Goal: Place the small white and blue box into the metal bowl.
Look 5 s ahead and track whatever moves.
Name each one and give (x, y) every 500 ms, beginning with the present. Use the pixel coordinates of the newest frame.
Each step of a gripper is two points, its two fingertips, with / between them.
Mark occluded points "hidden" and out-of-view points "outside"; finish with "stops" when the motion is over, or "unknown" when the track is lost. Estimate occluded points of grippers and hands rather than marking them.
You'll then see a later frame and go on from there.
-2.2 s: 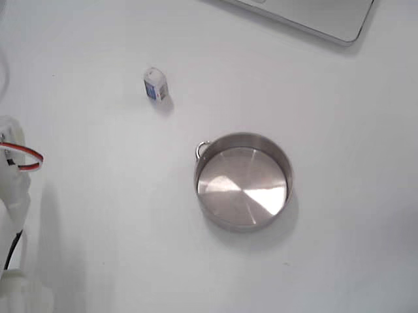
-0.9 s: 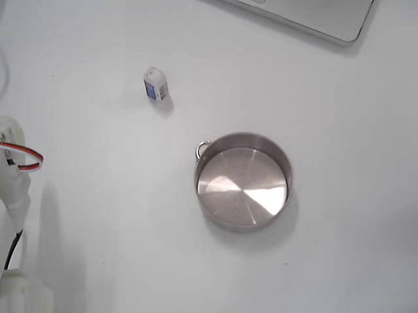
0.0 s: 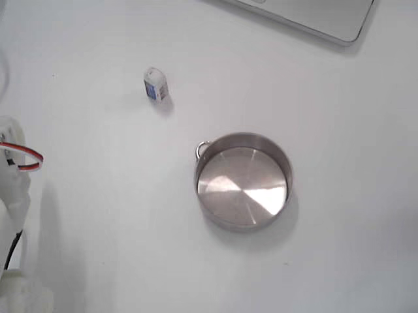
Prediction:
white robot gripper: outside outside outside outside outside outside (133, 85)/(141, 90) (134, 97)/(152, 103) (138, 101)/(163, 108) (145, 86)/(170, 93) (144, 80)/(170, 89)

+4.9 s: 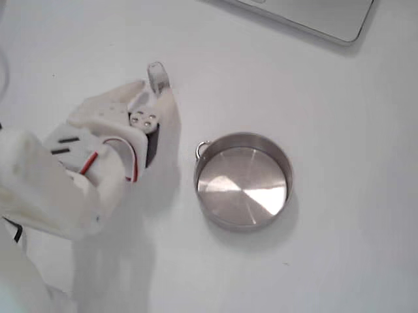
small white and blue box: (159, 79) (158, 78) (158, 77) (158, 78) (158, 79) (181, 90) (219, 110) (247, 153) (227, 192) stops
white robot gripper: (144, 82)/(168, 89) (144, 78)/(176, 87) (145, 74)/(182, 84) (148, 71)/(179, 80) (151, 69)/(176, 77) (177, 78)/(199, 87) (220, 93)/(240, 106) (255, 129)/(275, 146) (229, 85)/(240, 96) outside outside

